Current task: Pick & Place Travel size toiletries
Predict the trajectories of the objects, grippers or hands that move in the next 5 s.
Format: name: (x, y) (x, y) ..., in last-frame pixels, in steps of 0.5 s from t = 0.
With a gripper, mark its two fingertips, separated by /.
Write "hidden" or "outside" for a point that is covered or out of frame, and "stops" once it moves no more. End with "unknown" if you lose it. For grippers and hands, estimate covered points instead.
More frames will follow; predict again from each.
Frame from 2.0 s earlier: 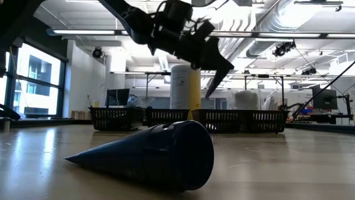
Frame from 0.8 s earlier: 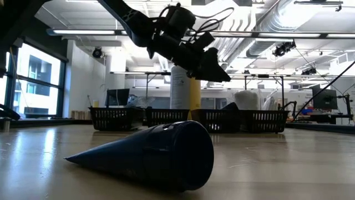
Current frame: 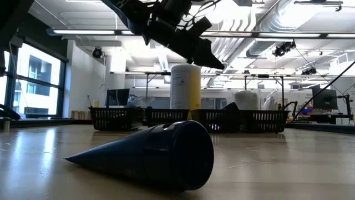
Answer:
robot's left gripper: (218, 67)/(220, 68) (224, 61)/(225, 62) (226, 32)/(226, 32) (195, 28)/(195, 29) (144, 7)/(144, 7) (119, 7)/(119, 7) outside (108, 3)/(108, 3) (107, 9)/(107, 9) (105, 14)/(105, 14) (105, 15)/(105, 15)
robot's right gripper: outside outside outside outside outside outside outside outside (178, 43)/(196, 75) outside/(156, 45) outside

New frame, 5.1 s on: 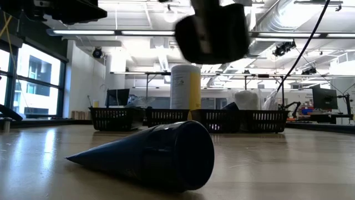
dark blue toiletry tube: (151, 156) (151, 156) (153, 147) (148, 149) (146, 144) (145, 141) stops
robot's right gripper: outside (64, 46)/(65, 47) (153, 142)/(154, 143) (131, 133)/(131, 133) (133, 142)/(133, 142) (119, 54)/(119, 54) (206, 89)/(206, 89) (191, 92)/(191, 92) (183, 88)/(183, 88) (180, 84)/(185, 91) (167, 75)/(183, 97)

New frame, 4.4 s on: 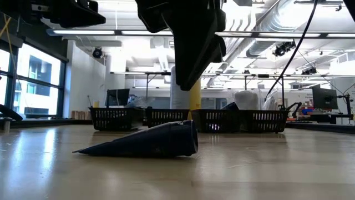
robot's right gripper: (180, 86)/(183, 90) (173, 71)/(186, 92) (166, 113)/(183, 126) (165, 132)/(181, 137) (165, 150)/(181, 150) (165, 157)/(180, 155) (165, 158)/(180, 156) (171, 160)/(182, 158) (174, 160)/(183, 158) (175, 160)/(183, 158) (176, 152)/(183, 152)

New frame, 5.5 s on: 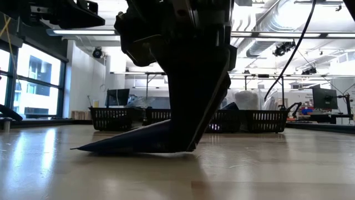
dark blue toiletry tube: (143, 138) (160, 104) (178, 69) (197, 60) (207, 79) (211, 95) (214, 119) stops
robot's left gripper: (103, 24)/(102, 24) (103, 24)/(102, 24) (102, 24)/(102, 24) (102, 24)/(102, 24) (102, 24)/(102, 24) (101, 28)/(100, 28) (101, 28)/(100, 28) (100, 28)/(100, 28) (103, 29)/(103, 29) (107, 34)/(107, 34) (94, 31)/(94, 31)
robot's right gripper: (178, 149)/(185, 150) (168, 132)/(176, 136) (185, 57)/(191, 63) (211, 66)/(216, 65) (218, 77)/(222, 75) (229, 99)/(233, 96) (227, 99)/(232, 95) (207, 84)/(207, 84) (171, 71)/(171, 71) (173, 47)/(173, 47) (195, 43)/(195, 43)

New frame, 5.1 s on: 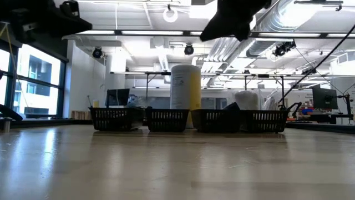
robot's left gripper: (91, 29)/(91, 29) (78, 30)/(78, 30) (77, 33)/(77, 33) (78, 35)/(78, 35) (78, 35)/(78, 35) (78, 35)/(78, 35) (78, 35)/(78, 35) (78, 35)/(78, 35) (78, 35)/(78, 35) (77, 39)/(77, 39) (75, 33)/(75, 33)
robot's right gripper: (199, 39)/(199, 39) (218, 25)/(218, 25) (236, 17)/(236, 17) (255, 5)/(255, 5) outside (288, 1)/(288, 1) outside (294, 10)/(294, 10) (290, 39)/(290, 39) (288, 47)/(288, 47) (288, 47)/(288, 47)

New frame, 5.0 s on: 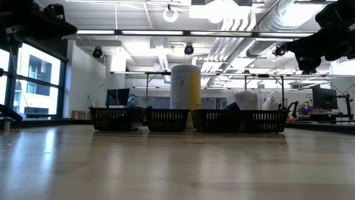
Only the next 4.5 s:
robot's left gripper: (75, 33)/(75, 33) (72, 45)/(72, 45) (69, 45)/(69, 45) (68, 49)/(68, 49) (60, 69)/(60, 69) stops

